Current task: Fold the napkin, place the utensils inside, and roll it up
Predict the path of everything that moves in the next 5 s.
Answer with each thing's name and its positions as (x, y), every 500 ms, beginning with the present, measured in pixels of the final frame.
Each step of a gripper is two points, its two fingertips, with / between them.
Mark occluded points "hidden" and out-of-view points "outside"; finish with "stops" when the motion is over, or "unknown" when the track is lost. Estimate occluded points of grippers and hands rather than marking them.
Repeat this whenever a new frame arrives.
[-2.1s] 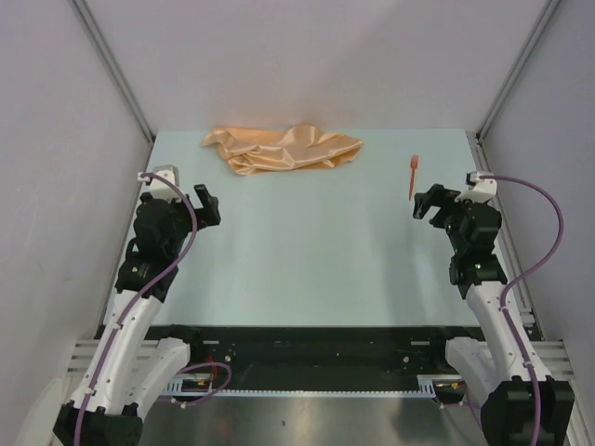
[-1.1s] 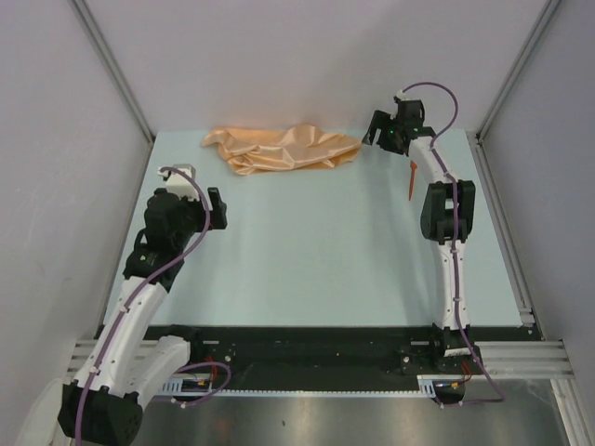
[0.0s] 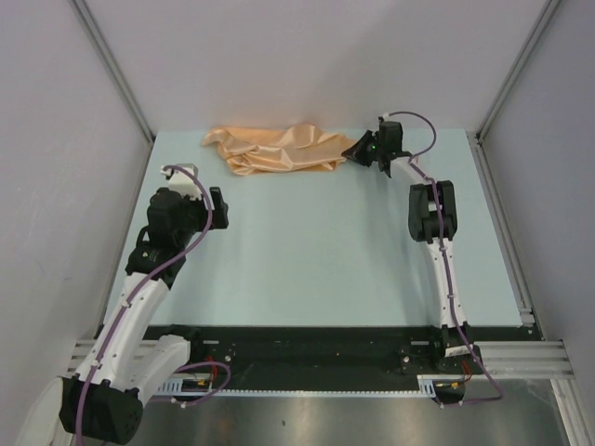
peach satin napkin: (282, 151) (306, 185) (333, 205) (334, 206) (333, 207) (332, 207) (312, 208) (286, 213) stops
robot's left gripper: (191, 206)/(225, 205) (206, 222)/(234, 214) (245, 228)/(264, 224) (267, 218)/(283, 215) (272, 216)/(281, 214) (273, 212)/(273, 212) (217, 155)/(217, 155) (206, 218)/(206, 218) stops
robot's right gripper: (343, 155)/(343, 155) (368, 203)/(368, 203) (397, 238)/(397, 238) (394, 238)/(394, 238) (391, 240)/(391, 240) (391, 240)/(391, 240) (396, 183)/(411, 188) (351, 249)/(371, 251) (343, 249)/(360, 249) (344, 255)/(356, 254) (345, 249)/(354, 249)

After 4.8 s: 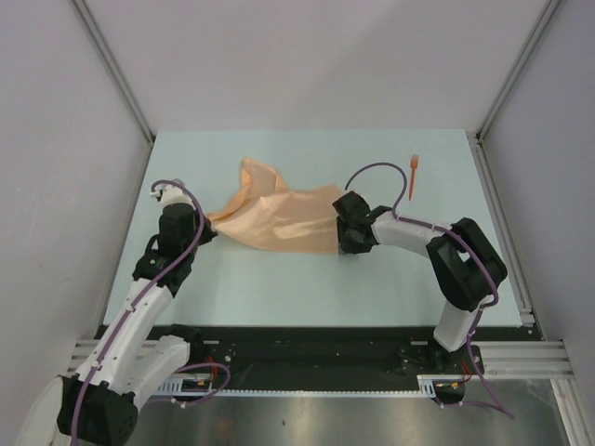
peach satin napkin: (285, 213) (285, 213) (285, 213) (270, 203) (221, 209) (222, 235) (274, 241) (285, 244) stops
robot's left gripper: (207, 221)/(207, 221) (207, 221)/(207, 221) (207, 221)/(207, 221) (193, 198)/(193, 198) (77, 157)/(77, 157) (57, 152)/(57, 152) (189, 159)/(189, 159) (181, 131)/(210, 120) (187, 162)/(219, 154) (192, 193)/(223, 187) (197, 192)/(227, 186)
robot's right gripper: (344, 251)/(354, 251) (346, 249)/(353, 249) (348, 250)/(348, 250) (353, 230)/(353, 230) (365, 169)/(365, 169) (372, 129)/(372, 129) (358, 153)/(358, 153) (354, 141)/(371, 141) (360, 248)/(378, 248) (377, 285)/(391, 288) (379, 293)/(390, 296)

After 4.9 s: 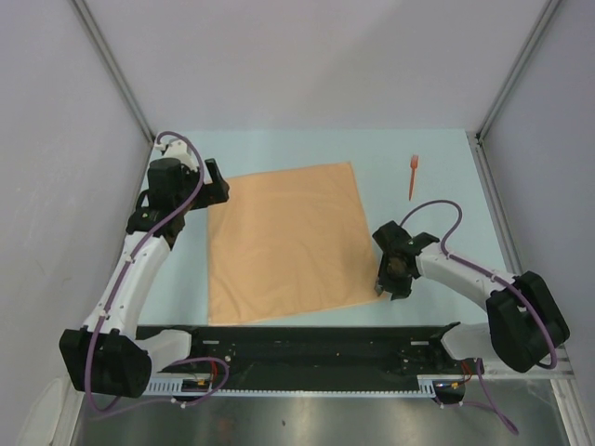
peach satin napkin: (288, 244) (288, 244) (288, 244) (302, 248) (297, 246) (286, 239) (277, 233) (274, 232) stops
robot's right gripper: (380, 293)/(391, 297) (380, 293)/(388, 296) (384, 293)/(385, 294) (412, 281)/(412, 281) (390, 239)/(390, 239) (286, 222)/(286, 222) (245, 210)/(245, 210) (233, 206)/(233, 206) (230, 209)/(230, 209) (227, 208)/(227, 208) (212, 206)/(227, 208)

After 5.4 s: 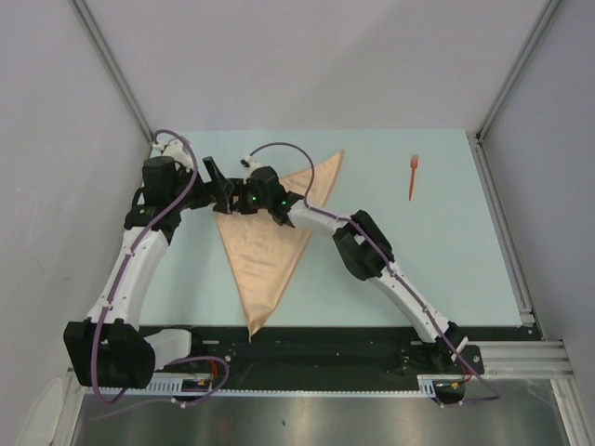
orange plastic fork: (413, 177) (413, 177) (413, 177) (413, 177) (413, 176) (366, 196) (283, 233) (286, 233) stops
robot's right gripper: (215, 209)/(231, 209) (290, 175)/(310, 176) (386, 183)/(404, 188) (408, 191)/(423, 194) (412, 179)/(421, 181) (389, 195)/(389, 195) (282, 234)/(282, 234) (286, 234)/(286, 234) (290, 235)/(290, 235) (283, 232)/(293, 237) (304, 205)/(315, 209)

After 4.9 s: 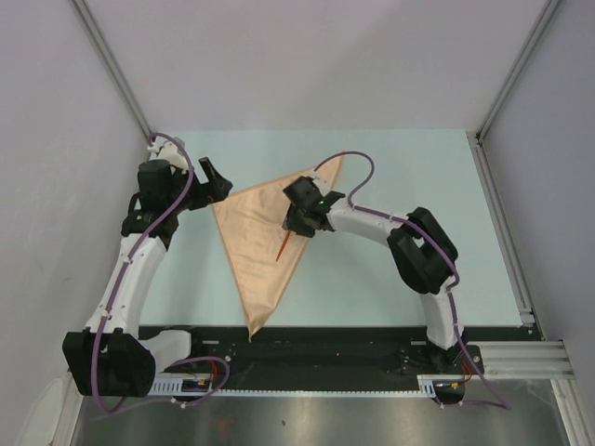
peach satin napkin: (272, 231) (272, 231) (272, 231) (272, 231) (272, 231) (273, 230) (276, 228) (297, 211) (293, 215) (289, 219) (288, 220)
orange plastic fork: (289, 234) (289, 234) (289, 234) (289, 234) (289, 234) (290, 233) (292, 231) (312, 216) stops
robot's right gripper: (288, 226)/(298, 230) (342, 177)/(350, 181) (345, 162)/(351, 166) (339, 157)/(344, 162) (339, 158)/(343, 161) (340, 159)/(340, 159) (347, 158)/(347, 158) (377, 151)/(377, 151) (312, 169)/(312, 169) (300, 200)/(300, 200) (288, 215)/(288, 215)

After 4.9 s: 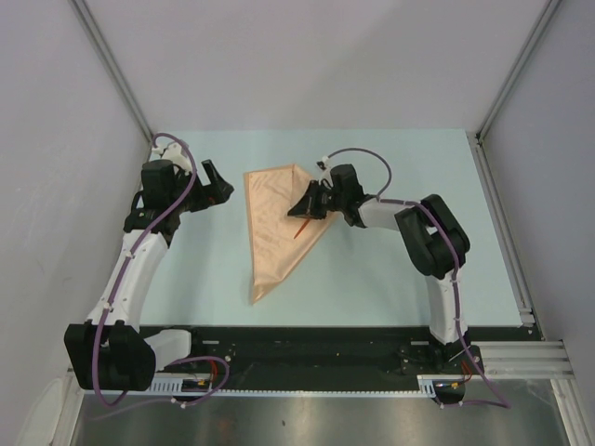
robot's right gripper: (290, 213)/(290, 213) (289, 225)/(289, 225) (294, 236)/(294, 236) (285, 239)/(295, 239) (254, 267)/(264, 262) (251, 289)/(259, 285) (251, 292)/(261, 285) (257, 314)/(268, 297) (255, 313)/(265, 293) stops

